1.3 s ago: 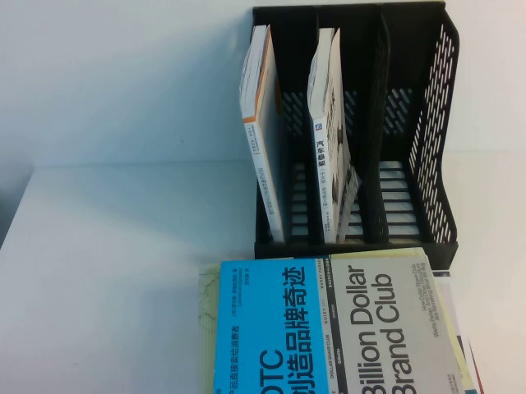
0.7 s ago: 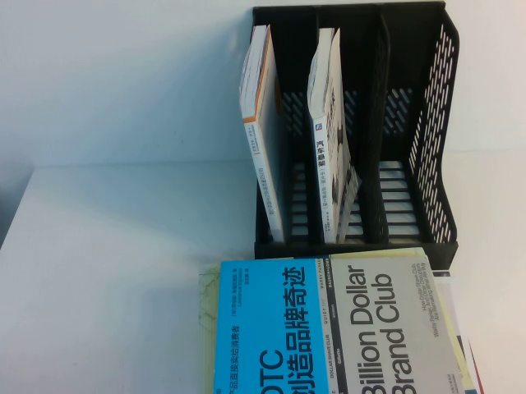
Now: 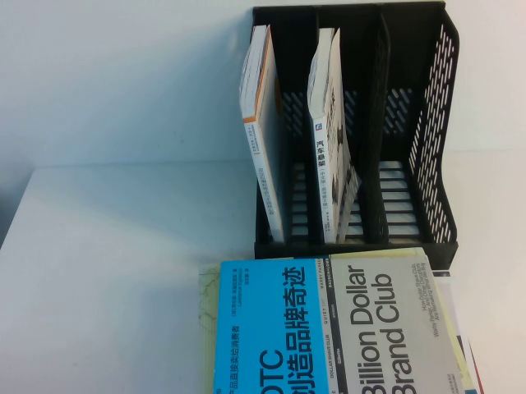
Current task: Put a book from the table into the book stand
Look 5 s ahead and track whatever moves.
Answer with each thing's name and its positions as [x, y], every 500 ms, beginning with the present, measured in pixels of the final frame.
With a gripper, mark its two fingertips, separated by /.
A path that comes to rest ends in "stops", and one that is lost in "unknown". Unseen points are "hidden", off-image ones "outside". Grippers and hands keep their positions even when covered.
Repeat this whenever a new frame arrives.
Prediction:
blue and grey paperback book: [330, 332] [330, 332] [330, 332] [330, 332] [330, 332] [330, 332] [330, 332] [330, 332] [330, 332] [321, 333] [296, 334]
robot's left gripper: outside outside outside outside outside outside outside [46, 275]/[46, 275] [100, 250]/[100, 250] [98, 259]/[98, 259] [86, 279]/[95, 264]
robot's right gripper: outside outside outside outside outside outside outside outside [498, 293]/[498, 293] [479, 306]/[479, 306] [430, 310]/[430, 310]

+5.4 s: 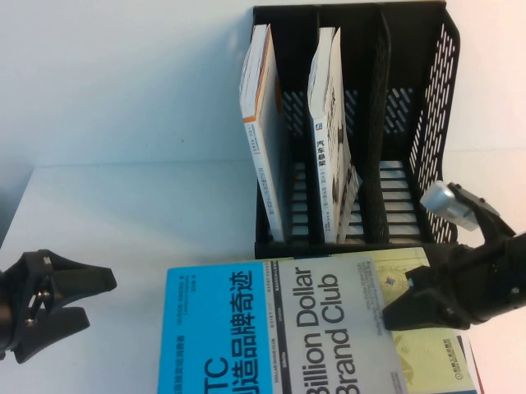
blue and grey paperback book: [276, 335] [263, 329] [249, 324] [217, 266] [268, 173] [381, 120] [388, 108] [382, 153] [387, 160] [391, 167] [391, 167]
robot's left gripper: [82, 288]/[103, 252] [117, 330]/[146, 295] [173, 306]/[178, 296] [126, 204]/[138, 194] [217, 43]/[239, 27] outside [365, 7]/outside outside outside outside [117, 175]/[118, 175]
robot's right gripper: [386, 316]/[386, 316] [351, 294]/[351, 294] [352, 292]/[352, 292] [449, 200]/[449, 200] outside outside outside outside outside [460, 292]/[470, 286] [384, 227]/[412, 212]

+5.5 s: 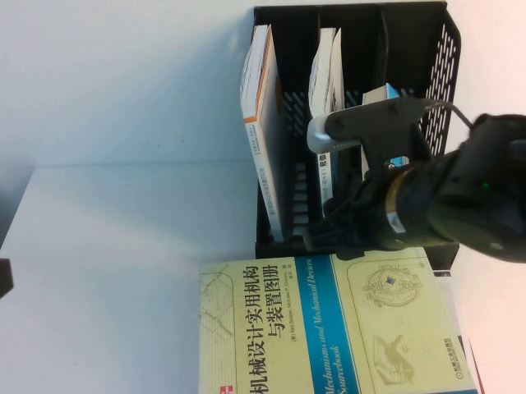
blue and grey paperback book: [391, 167] [391, 167] [393, 164] [404, 147] [415, 130] [427, 113] [419, 141] [414, 140] stops
robot's left gripper: outside [2, 268]/[2, 268] [6, 271]/[7, 271] [7, 271]/[7, 271] [9, 272]/[10, 272] [17, 263]/[17, 263] [26, 232]/[26, 232] [94, 254]/[94, 254] [95, 221]/[95, 221] [92, 221]/[93, 221] [93, 239]/[93, 239]
robot's right gripper: [321, 223]/[360, 210] [322, 219]/[378, 198] [340, 200]/[398, 178] [351, 210]/[403, 186] [371, 190]/[388, 182] [417, 90]/[436, 86] [407, 85]/[458, 70] outside outside outside outside

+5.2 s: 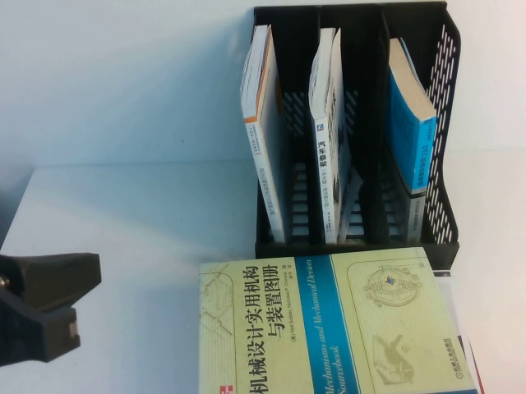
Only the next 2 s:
robot's left gripper: [91, 239]/[91, 239] outside outside outside outside

